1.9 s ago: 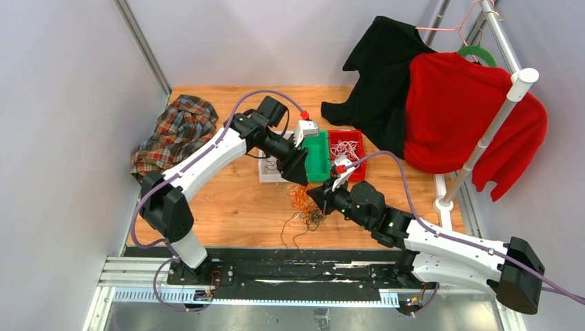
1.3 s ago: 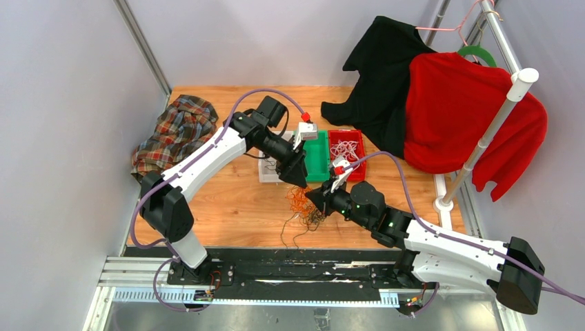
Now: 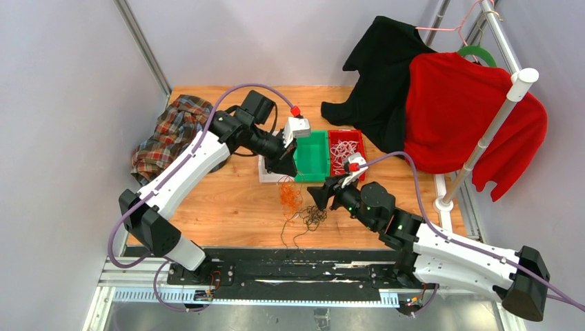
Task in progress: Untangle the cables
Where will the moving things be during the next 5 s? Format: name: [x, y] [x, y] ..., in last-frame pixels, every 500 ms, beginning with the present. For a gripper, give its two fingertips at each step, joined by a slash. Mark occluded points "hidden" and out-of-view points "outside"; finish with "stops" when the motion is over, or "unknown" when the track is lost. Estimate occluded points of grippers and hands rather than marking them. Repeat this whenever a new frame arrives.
orange cable: [290, 194] [291, 201] [297, 190] [302, 178] [296, 158] [289, 138] [276, 109] [239, 90] [242, 99] [241, 97] [232, 87]
orange cable: [290, 196] [291, 204] [293, 205] [297, 205] [302, 209] [308, 212] [312, 216] [279, 203] [263, 197] [262, 197] [269, 194]
black cable: [307, 221] [309, 220] [310, 225] [312, 229] [317, 231] [322, 233] [326, 235] [303, 222] [289, 216] [285, 218] [284, 218]
robot's left gripper: [297, 175]/[297, 175] [297, 176]/[297, 176] [300, 168]/[300, 168] [295, 117]/[295, 117] [276, 69]/[276, 69] [246, 27]/[246, 27] [229, 7]/[229, 7] outside [233, 3]/[233, 3] [223, 2]/[223, 2] outside
robot's right gripper: [308, 187]/[324, 177] [297, 179]/[314, 170] [293, 177]/[306, 172] [309, 196]/[321, 193] [313, 193]/[330, 190] [321, 189]/[339, 186] [327, 188]/[346, 184] [330, 194]/[349, 189] [278, 175]/[296, 161] [247, 178]/[257, 167] [277, 191]/[277, 191]

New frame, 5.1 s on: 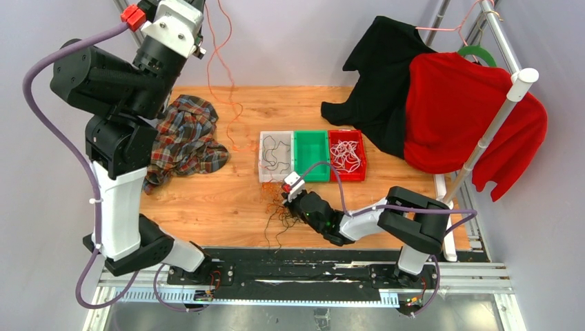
orange cable: [229, 84] [240, 94] [241, 91] [240, 90] [240, 80] [270, 88] [310, 110] [309, 140] [310, 153] [311, 158] [311, 158]
robot's left gripper: outside outside outside outside outside [258, 7]/[258, 7] [311, 54]/[311, 54] [322, 88]/[322, 88] [321, 118]/[321, 118] [318, 141]/[318, 141] [315, 131]/[319, 145]
robot's right gripper: [281, 193]/[281, 193] [279, 189]/[291, 180] [246, 170]/[262, 153] [250, 166]/[250, 166] [277, 186]/[277, 186] [290, 194]/[301, 186] [324, 186]/[339, 182] [350, 180]/[366, 180] stops

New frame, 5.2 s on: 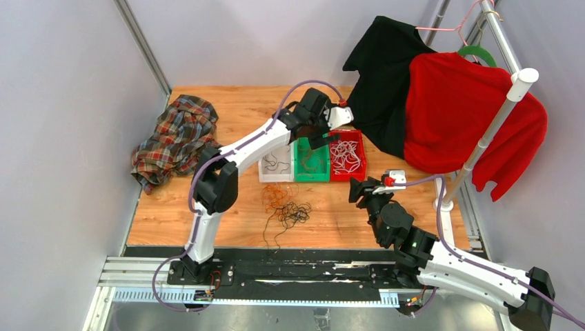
orange cable: [277, 196] [277, 196] [277, 196] [277, 195] [278, 187] [275, 173] [278, 170] [284, 169] [285, 170] [274, 175] [276, 178]
black cable: [289, 217] [289, 217] [289, 217] [289, 217] [290, 216] [287, 202] [288, 199] [292, 203] [289, 202] [273, 210] [277, 206]
robot's left gripper: [314, 119]/[322, 141] [274, 148]/[281, 171] [277, 178]/[284, 192] [282, 192]/[283, 193] [287, 171]/[287, 171] [286, 150]/[286, 150] [285, 157]/[285, 157] [281, 151]/[281, 151] [280, 134]/[280, 134] [275, 118]/[275, 118] [282, 130]/[282, 130]
robot's right gripper: [352, 176]/[367, 176] [345, 176]/[360, 174] [340, 182]/[354, 178] [341, 183]/[352, 181] [322, 180]/[340, 175] [288, 170]/[306, 160] [278, 161]/[288, 155] [289, 175]/[292, 173] [288, 181]/[292, 179] [301, 201]/[311, 195] [296, 176]/[310, 165]

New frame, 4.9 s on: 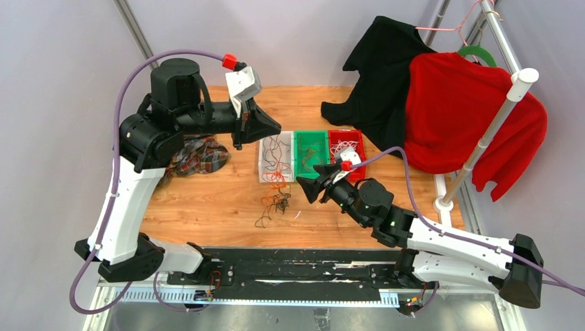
orange cable: [275, 177] [279, 179] [280, 178] [278, 181] [284, 199] [288, 215] [270, 217] [256, 219] stops
black cable: [276, 206] [282, 206] [282, 202] [281, 199] [292, 214] [305, 221] [300, 219] [295, 218] stops
robot's left gripper: [281, 130]/[281, 130] [282, 136]/[282, 136] [276, 141]/[276, 141] [277, 146]/[277, 146] [264, 137]/[264, 137] [262, 164]/[267, 176] [260, 175]/[264, 193] [271, 195]/[269, 212] [274, 204]/[274, 204] [273, 198]/[273, 200] [269, 196]/[269, 208]
robot's right gripper: [297, 177]/[311, 166] [279, 169]/[292, 157] [285, 150]/[294, 146] [272, 148]/[286, 143] [297, 161]/[305, 159] [306, 170]/[306, 170] [295, 187]/[304, 181] [305, 207]/[315, 202] [308, 207]/[315, 204] [295, 203]/[307, 196] [291, 216]/[298, 209]

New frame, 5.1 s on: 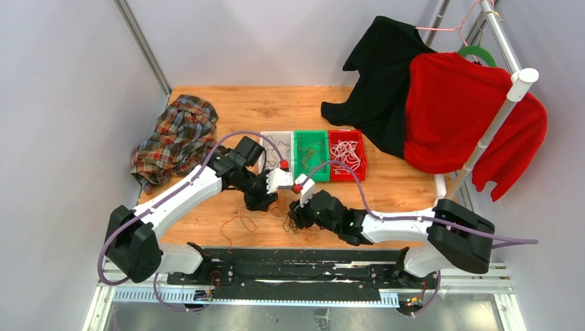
orange cable: [259, 217] [259, 217] [260, 218] [260, 219] [261, 220] [261, 218] [258, 213] [261, 206] [266, 199] [267, 195] [265, 193]
black cable: [294, 220] [293, 220] [291, 220] [289, 220] [286, 219] [287, 217] [286, 210] [294, 197] [297, 184] [303, 188] [297, 195]
robot's left gripper: [268, 199]/[268, 210] [266, 199]/[266, 212] [264, 193]/[265, 209] [279, 193]/[278, 215] [285, 193]/[286, 201] [283, 192]/[283, 192] [283, 186]/[283, 186] [276, 160]/[276, 160] [263, 135]/[263, 135] [257, 112]/[257, 112] [262, 104]/[262, 104]
robot's right gripper: [288, 213]/[296, 206] [292, 221]/[298, 208] [291, 207]/[291, 207] [284, 203]/[285, 202] [282, 198]/[282, 198] [283, 192]/[284, 190] [289, 185]/[297, 180] [292, 187]/[300, 183] [302, 195]/[310, 192] [299, 209]/[309, 203] [301, 208]/[315, 196]

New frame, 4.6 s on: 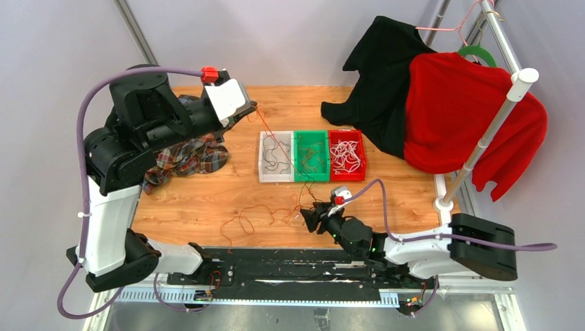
orange cable: [267, 194] [264, 193] [261, 191] [257, 188] [253, 179] [245, 157] [242, 149] [240, 160] [238, 159] stops
black cable: [305, 190] [294, 198] [285, 202] [283, 200] [294, 195] [308, 190] [300, 185] [253, 194] [250, 196] [250, 197] [262, 201]
robot's left gripper: [257, 105]/[257, 105] [267, 108]/[267, 108] [257, 105]/[257, 105] [247, 101]/[247, 101] [214, 71]/[214, 71] [157, 11]/[157, 11] outside [216, 27]/[216, 27] [200, 25]/[200, 25] [197, 25]/[197, 25] [182, 20]/[182, 20]
robot's right gripper: [301, 209]/[312, 203] [300, 205]/[314, 192] [294, 208]/[309, 197] [292, 210]/[296, 206] [315, 210]/[315, 210] [342, 214]/[343, 214] [350, 214]/[351, 214] [320, 190]/[334, 184] [263, 190]/[277, 175] [244, 188]/[257, 173] [252, 182]/[253, 181]

